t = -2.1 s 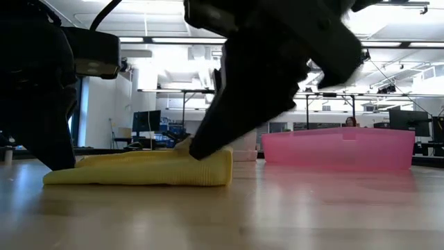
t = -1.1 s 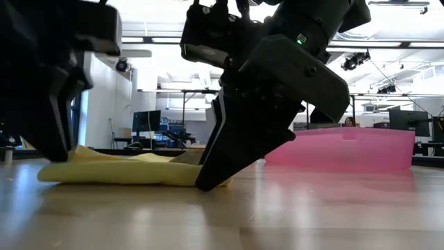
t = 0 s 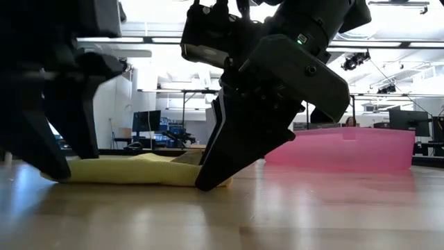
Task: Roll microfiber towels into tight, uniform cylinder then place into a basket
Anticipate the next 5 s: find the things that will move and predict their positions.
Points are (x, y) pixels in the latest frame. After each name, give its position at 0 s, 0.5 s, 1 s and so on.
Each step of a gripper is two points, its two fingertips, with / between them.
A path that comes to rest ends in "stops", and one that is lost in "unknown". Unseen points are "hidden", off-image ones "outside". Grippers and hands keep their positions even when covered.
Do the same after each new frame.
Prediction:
yellow microfiber towel: (142, 171) (138, 172) (133, 171) (141, 173) (151, 172) (155, 167) (154, 168) (152, 170) (149, 172) (147, 172) (138, 173)
robot's left gripper: (97, 149)/(72, 162) (55, 165)/(46, 168) (25, 158)/(25, 158) (74, 135)/(74, 135) (79, 171)/(79, 171) (74, 174)/(74, 174) (73, 175)/(73, 175) (73, 175)/(73, 175) (72, 175)/(72, 175) (70, 174)/(70, 174) (41, 154)/(40, 154)
robot's right gripper: (205, 200)/(204, 190) (204, 198)/(206, 192) (201, 195)/(201, 195) (207, 190)/(207, 190) (224, 178)/(224, 181) (242, 93)/(226, 98) (219, 147)/(213, 143) (226, 162)/(214, 153) (230, 150)/(216, 144) (216, 187)/(212, 172) (219, 187)/(219, 183)

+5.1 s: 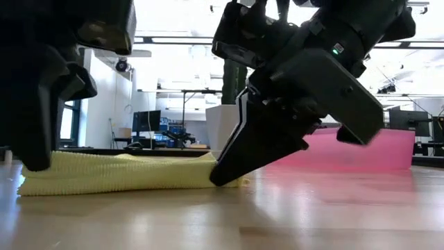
yellow microfiber towel: (135, 173) (133, 171) (132, 168) (137, 167) (138, 166) (123, 169) (130, 170) (141, 169) stops
robot's left gripper: (35, 154)/(31, 154) (8, 140)/outside (47, 87)/(25, 87) (107, 135)/(94, 144) (96, 167)/(87, 172) (18, 191)/(16, 192) (81, 186)/(80, 186) (90, 193)/(89, 193) (82, 193)/(81, 194) (89, 193)/(88, 193) (93, 176)/(92, 176)
robot's right gripper: (220, 187)/(220, 187) (211, 189)/(211, 189) (211, 166)/(211, 166) (211, 165)/(212, 166) (211, 159)/(212, 167) (265, 60)/(248, 78) (246, 93)/(230, 89) (248, 130)/(226, 119) (300, 172)/(279, 159) (263, 57)/(251, 64) (244, 120)/(221, 118)

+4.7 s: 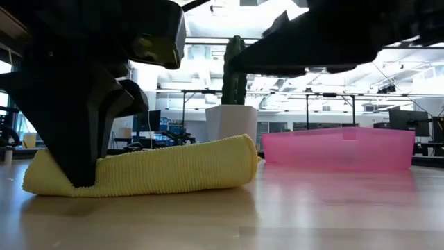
yellow microfiber towel: (141, 169) (141, 169) (131, 171) (121, 172) (117, 168) (129, 158) (133, 160) (147, 169) (160, 177) (229, 176) (263, 180)
robot's left gripper: (86, 188)/(85, 188) (94, 176)/(93, 177) (92, 177)/(91, 177) (69, 177)/(67, 176) (91, 119)/(77, 112) (45, 70)/(15, 60) (87, 127)/(59, 131) (125, 153)/(98, 164) (87, 198)/(46, 204) (182, 182)/(172, 174) (223, 205)/(229, 200)
robot's right gripper: (244, 56)/(232, 64) (236, 150)/(216, 140) (230, 176)/(219, 162) (228, 194)/(225, 189) (241, 205)/(240, 205) (246, 179)/(246, 179) (240, 175)/(241, 177) (249, 180)/(250, 181) (299, 101)/(283, 128) (348, 89)/(302, 89) (335, 178)/(301, 156)

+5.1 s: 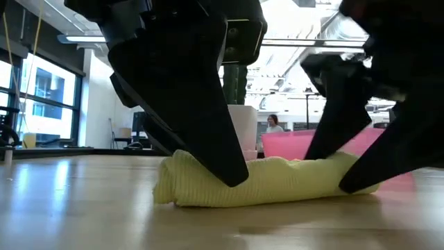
yellow microfiber towel: (265, 181) (285, 181) (285, 175) (290, 172) (295, 172) (281, 172) (266, 172) (256, 173) (248, 173) (240, 174) (231, 175)
robot's left gripper: (222, 205)/(228, 200) (230, 202)/(243, 194) (249, 141)/(267, 132) (220, 107)/(207, 114) (232, 129)/(221, 150) (224, 174)/(211, 180) (194, 199)/(194, 198) (192, 211)/(193, 210) (197, 209)/(198, 208) (197, 209)/(198, 208) (204, 208)/(205, 206)
robot's right gripper: (337, 186)/(306, 164) (367, 202)/(349, 193) (355, 208)/(354, 208) (371, 215)/(370, 215) (364, 208)/(364, 208) (362, 207)/(361, 207) (370, 173)/(344, 170) (371, 154)/(338, 138) (324, 174)/(303, 157) (311, 171)/(292, 153) (297, 185)/(271, 160)

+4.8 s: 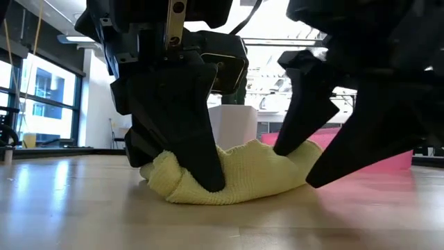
yellow microfiber towel: (234, 174) (225, 176) (232, 169) (239, 166) (243, 166) (245, 169) (243, 172) (241, 172) (239, 173) (240, 172) (243, 173)
robot's left gripper: (200, 209)/(202, 207) (208, 199)/(209, 196) (158, 171)/(157, 165) (128, 100)/(102, 85) (187, 84)/(170, 80) (197, 152)/(191, 156) (182, 180)/(181, 179) (186, 179)/(186, 177) (191, 177)/(192, 175) (195, 176)/(195, 174) (198, 175)/(199, 173)
robot's right gripper: (304, 181)/(276, 154) (292, 188)/(275, 174) (300, 192)/(299, 192) (304, 185)/(303, 185) (292, 162)/(292, 163) (290, 163)/(289, 165) (324, 139)/(311, 155) (354, 78)/(328, 80) (375, 155)/(341, 142) (350, 164)/(321, 148) (333, 159)/(295, 138)

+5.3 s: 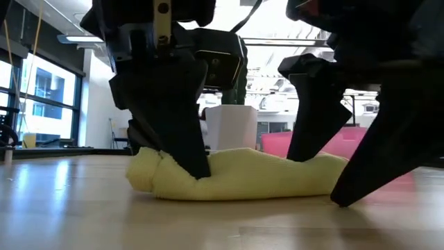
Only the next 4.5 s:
yellow microfiber towel: (240, 176) (243, 178) (251, 178) (267, 177) (283, 175) (292, 178) (298, 182) (275, 174) (264, 174) (250, 174)
robot's left gripper: (201, 173)/(202, 171) (226, 133)/(230, 118) (182, 163)/(168, 151) (128, 107)/(106, 96) (165, 24)/(141, 7) (200, 137)/(180, 147) (213, 173)/(194, 182) (168, 206)/(163, 202) (154, 214)/(151, 210) (159, 214)/(158, 208)
robot's right gripper: (331, 203)/(290, 172) (312, 190)/(308, 187) (346, 215)/(346, 215) (370, 217)/(370, 217) (390, 214)/(390, 214) (391, 205)/(391, 206) (388, 203)/(381, 206) (345, 79)/(324, 99) (320, 133)/(296, 121) (353, 171)/(298, 149)

